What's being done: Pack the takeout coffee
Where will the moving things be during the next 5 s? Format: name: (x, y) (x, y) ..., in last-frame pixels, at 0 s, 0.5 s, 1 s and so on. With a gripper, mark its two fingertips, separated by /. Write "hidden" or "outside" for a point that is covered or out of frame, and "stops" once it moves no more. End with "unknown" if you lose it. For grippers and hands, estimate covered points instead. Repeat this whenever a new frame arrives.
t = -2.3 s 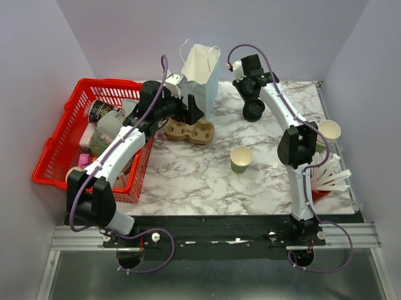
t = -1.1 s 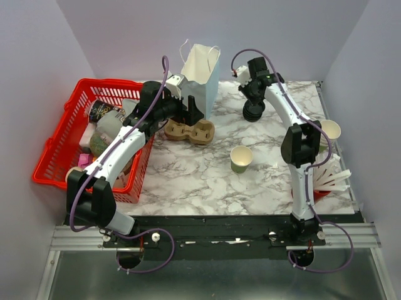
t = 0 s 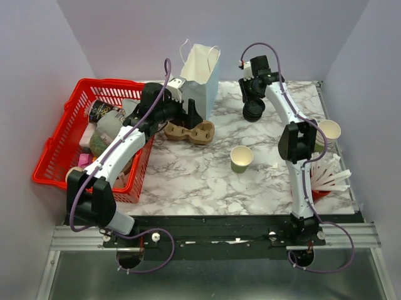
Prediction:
robot's right gripper: (243, 102)/(248, 100) (243, 104)/(247, 103) (245, 103)/(245, 103) (247, 103)/(247, 103) (250, 102)/(250, 102) (249, 95)/(252, 95) (248, 103)/(252, 102) stops

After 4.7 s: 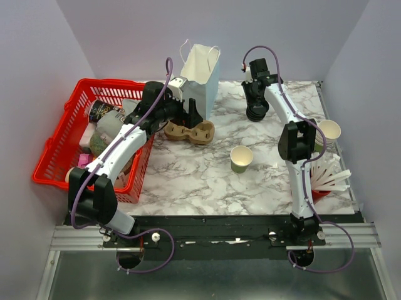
green paper cup: (241, 159) (241, 159) (241, 159) (241, 159) (241, 159) (241, 159) (241, 159) (241, 160) (230, 166) (215, 176) (216, 174)
black cup lid: (259, 107) (260, 106) (261, 106) (263, 104) (259, 107) (255, 114) (277, 110) (289, 105) (275, 113) (250, 130) (239, 151)
robot's left gripper: (186, 112)/(202, 118) (186, 112)/(202, 118) (186, 112)/(202, 119) (186, 112)/(202, 119) (187, 112)/(202, 119) (199, 120)/(212, 130) (229, 133)/(239, 142) (238, 149)/(238, 149) (227, 149)/(227, 149) (211, 165)/(211, 165) (213, 161)/(213, 161)
robot's right gripper: (248, 104)/(252, 103) (249, 104)/(253, 103) (251, 105)/(256, 104) (255, 107)/(257, 106) (258, 88)/(258, 88) (249, 120)/(249, 120) (276, 106)/(276, 106) (287, 107)/(287, 107) (271, 111)/(271, 111) (250, 130)/(250, 130) (243, 150)/(243, 150)

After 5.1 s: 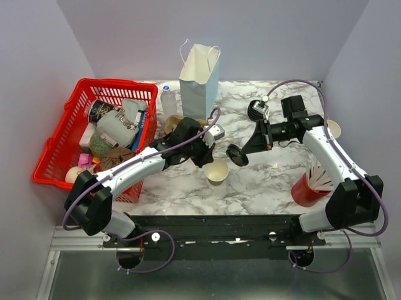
black cup lid: (237, 155) (232, 159) (221, 163) (216, 165) stops
robot's left gripper: (213, 160)/(213, 160) (208, 152)/(215, 158) (197, 144)/(207, 155) (202, 149)/(211, 161) (205, 151)/(213, 164) (206, 153)/(213, 165) (206, 153)/(214, 166) (208, 150)/(215, 162) stops
robot's right gripper: (241, 152)/(241, 152) (235, 154)/(235, 154) (220, 160)/(220, 160) (218, 158)/(218, 158) (217, 158)/(217, 158) (217, 158)/(217, 159) (218, 157)/(218, 158) (219, 151)/(219, 153) (221, 153)/(222, 154) (222, 151)/(224, 152) (224, 151)/(225, 152)

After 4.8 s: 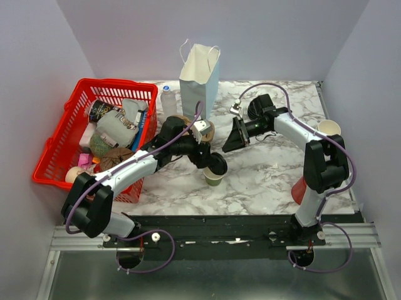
black cup lid: (217, 164) (218, 163) (217, 164) (216, 165) (215, 166) (213, 167) stops
robot's left gripper: (210, 150)/(217, 162) (210, 151)/(218, 162) (210, 151)/(218, 162) (210, 151)/(218, 162) (210, 152)/(218, 163) (210, 154)/(217, 164) (209, 156)/(216, 166) (209, 156)/(216, 166) (202, 155)/(210, 166) (198, 154)/(207, 160) (200, 157)/(208, 161)
robot's right gripper: (223, 149)/(224, 151) (224, 152)/(226, 152) (222, 156)/(223, 156) (223, 156)/(225, 156) (222, 155)/(224, 155) (220, 157)/(222, 157) (219, 158)/(222, 159) (217, 157)/(221, 157) (219, 159)/(223, 156) (219, 167)/(221, 162) (216, 173)/(219, 168)

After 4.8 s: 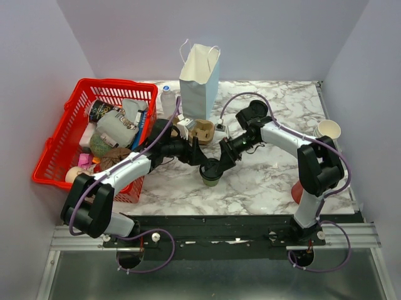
robot's left gripper: (200, 155)/(208, 160) (201, 154)/(209, 158) (201, 152)/(209, 157) (194, 157)/(203, 163) (195, 157)/(203, 162) (197, 155)/(205, 159) (197, 156)/(205, 159) (198, 157)/(206, 161) (199, 158)/(206, 163) (199, 161)/(206, 166) (195, 159)/(204, 169)
robot's right gripper: (217, 172)/(219, 168) (216, 172)/(220, 168) (216, 172)/(220, 169) (215, 172)/(219, 169) (215, 172)/(219, 169) (215, 167)/(218, 167) (214, 165)/(218, 167) (214, 164)/(217, 166) (214, 166)/(216, 170) (215, 166)/(216, 169) (218, 165)/(220, 162)

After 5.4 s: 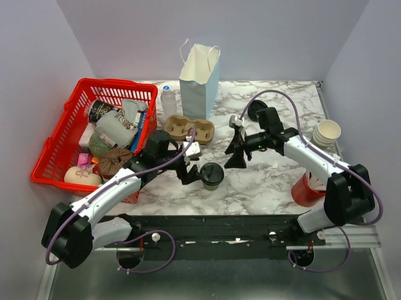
robot's left gripper: (199, 159)/(204, 176) (206, 163)/(207, 181) (207, 162)/(208, 180) (209, 162)/(209, 179) (209, 162)/(210, 178) (211, 162)/(213, 177) (213, 162)/(215, 178) (210, 161)/(215, 180) (206, 166)/(211, 185) (205, 159)/(209, 178) (206, 160)/(209, 176)
robot's right gripper: (224, 166)/(225, 153) (222, 178)/(221, 161) (220, 177)/(218, 160) (218, 179)/(216, 162) (218, 178)/(215, 162) (219, 176)/(218, 162) (220, 178)/(219, 161) (217, 177)/(216, 159) (215, 178)/(214, 160) stops

